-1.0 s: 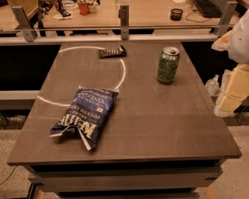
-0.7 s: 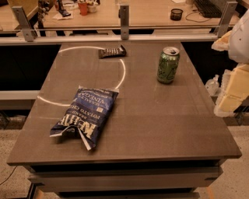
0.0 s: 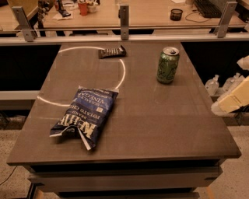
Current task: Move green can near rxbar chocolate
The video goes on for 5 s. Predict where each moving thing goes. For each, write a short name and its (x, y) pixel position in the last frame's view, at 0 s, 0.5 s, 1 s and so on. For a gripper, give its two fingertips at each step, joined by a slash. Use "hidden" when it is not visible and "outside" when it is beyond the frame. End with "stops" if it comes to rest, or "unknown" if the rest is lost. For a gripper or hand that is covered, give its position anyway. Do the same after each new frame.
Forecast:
white robot gripper with yellow fingers: (214, 110)/(238, 62) (204, 114)/(237, 80) (196, 104)/(233, 74) (191, 91)/(233, 64) (186, 88)/(230, 64) (181, 86)/(225, 65) (175, 84)/(218, 64) (167, 83)/(207, 63) (160, 83)/(198, 63) (156, 79)/(190, 61) (152, 75)/(182, 58)

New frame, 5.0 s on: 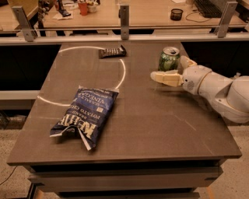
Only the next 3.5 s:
green can: (168, 65) (167, 63) (165, 58) (163, 52) (158, 47) (150, 43) (145, 40) (142, 39)
white robot gripper with yellow fingers: (152, 75)/(182, 58) (154, 68)/(176, 58) (153, 61)/(173, 52) (153, 54)/(169, 47) (149, 50)/(164, 42) (141, 45)/(157, 38) (136, 43)/(151, 36) (133, 42)/(148, 35)

